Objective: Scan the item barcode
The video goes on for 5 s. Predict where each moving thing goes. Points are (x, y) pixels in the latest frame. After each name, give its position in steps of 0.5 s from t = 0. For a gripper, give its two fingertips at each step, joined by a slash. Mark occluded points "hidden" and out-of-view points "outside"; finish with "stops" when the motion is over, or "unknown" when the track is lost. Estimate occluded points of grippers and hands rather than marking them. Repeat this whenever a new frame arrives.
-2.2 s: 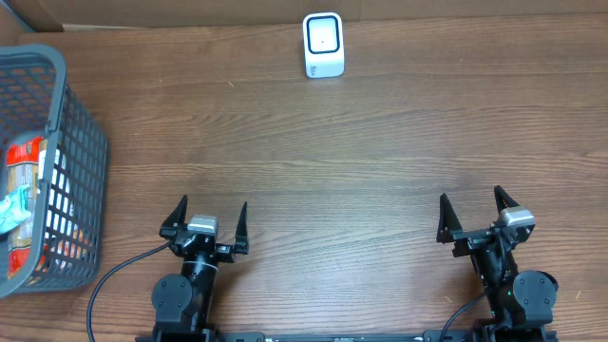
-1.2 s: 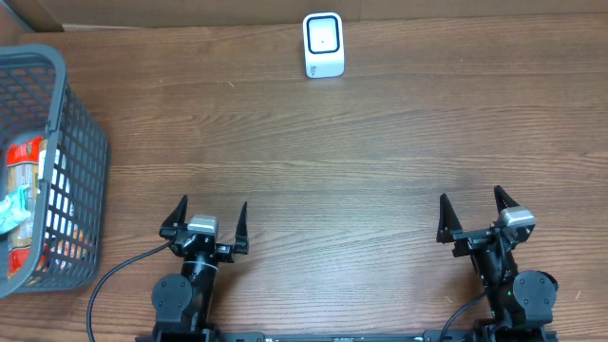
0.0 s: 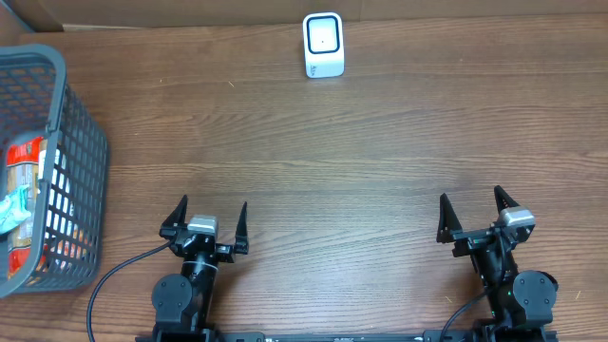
white tube with gold cap: (57, 187) (57, 187) (57, 187) (57, 187) (57, 187) (57, 187) (57, 187) (57, 187) (57, 187) (57, 187) (123, 158)
robot's left gripper: (187, 200)/(239, 206) (187, 200)/(239, 205) (186, 200)/(238, 204) (171, 176)/(228, 182) (176, 104)/(233, 116) (133, 56)/(196, 60) outside outside/(34, 149) (42, 188)/(77, 171) (61, 175)/(62, 175) outside
robot's right gripper: (444, 195)/(495, 187) (444, 195)/(494, 187) (442, 196)/(493, 186) (443, 183)/(495, 169) (438, 127)/(489, 121) (418, 105)/(462, 99) stops

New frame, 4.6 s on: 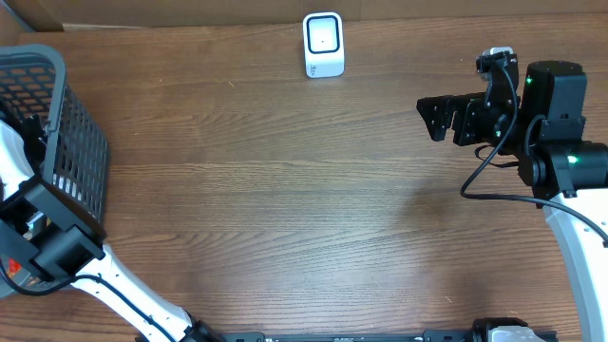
white tube with gold cap: (57, 187) (139, 151) (221, 114) (292, 163) stops
spaghetti pack with red ends: (26, 208) (26, 208) (26, 208) (26, 208) (26, 208) (26, 208) (26, 208) (26, 208) (27, 204) (28, 201) (36, 151)
small orange packet: hidden hidden (68, 246) (68, 246) (68, 246) (68, 246) hidden (68, 246) hidden hidden (76, 217)
robot's left gripper: (58, 173)/(59, 173) outside (232, 92)/(232, 92) (277, 143)/(305, 140) (160, 66)/(204, 52) outside outside/(5, 139) outside/(21, 174) (12, 202)/(49, 188) (28, 193)/(31, 191) (12, 116)/(15, 116)

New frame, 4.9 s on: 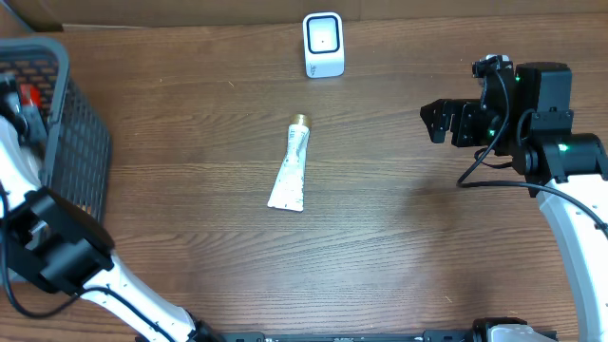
spaghetti pack with red ends: (31, 157) (68, 113) (166, 124) (260, 163) (266, 163) stops
teal packet: hidden hidden hidden (27, 203) (27, 203) (27, 203) (27, 203) (27, 203) (10, 162) (107, 151) (266, 165)
small orange packet: (76, 219) (75, 210) stops
robot's left gripper: (22, 136)/(25, 135) outside (205, 93)/(207, 92) (245, 137)/(283, 131) (9, 51)/(68, 18) outside (5, 226)/(37, 191) (29, 217)/(30, 215) (17, 196)/(18, 195) (99, 33)/(100, 33) (332, 144)/(332, 144)

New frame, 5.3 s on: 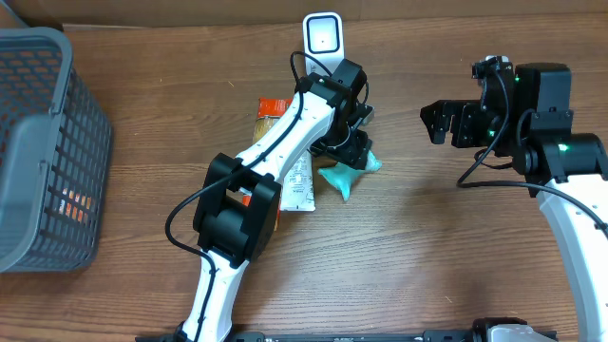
small orange packet: (74, 205) (74, 205) (74, 205) (76, 206) (74, 213) (15, 159) (138, 90) (216, 96) (270, 120) (324, 145) (335, 150)
robot's left gripper: (335, 155)/(362, 165) (233, 56)/(283, 61) outside/(9, 99) (34, 214)/(61, 173) (71, 220)/(77, 209) (17, 172)/(18, 171) (115, 59)/(116, 58) (330, 132)/(331, 132) (324, 141)/(354, 146) (270, 68)/(316, 70) (203, 48)/(252, 40)
robot's right gripper: (422, 113)/(467, 110) (422, 113)/(467, 110) (422, 113)/(468, 110) (422, 114)/(467, 111) (422, 114)/(467, 111) (422, 114)/(467, 111) (422, 114)/(467, 111) (422, 114)/(467, 112) (422, 116)/(467, 114) (408, 111)/(442, 117) (349, 166)/(370, 175)

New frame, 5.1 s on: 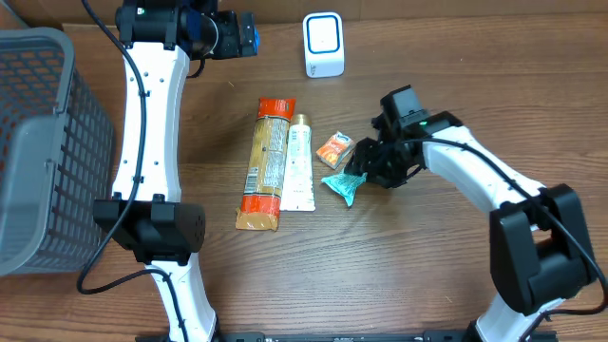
teal packet: (354, 175) (359, 174) (375, 170) (387, 170) (395, 172) (393, 167) (392, 165) (393, 165) (394, 168) stops
robot's right gripper: (345, 174)/(365, 180) (354, 183)/(379, 185) (371, 178)/(403, 177) (370, 139)/(402, 139) (341, 181)/(371, 176) (375, 169)/(409, 170) (393, 137)/(420, 129) (413, 168)/(443, 169) (398, 184)/(428, 184) (393, 156)/(424, 156) (396, 153)/(420, 151)

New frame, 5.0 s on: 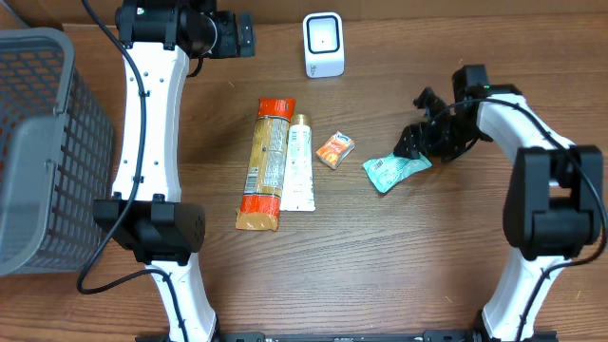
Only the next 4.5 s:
teal packet: (395, 171) (390, 167) (387, 109) (370, 66) (351, 28) (340, 7) (336, 19) (328, 26) (329, 21) (335, 8)
robot's right gripper: (396, 153)/(420, 151) (402, 157)/(402, 157) (398, 106)/(398, 106) (403, 57)/(403, 57) (355, 7)/(355, 7) outside (332, 13)/(332, 13) (326, 26)/(326, 26) (325, 15)/(325, 15) (346, 1)/(346, 1)

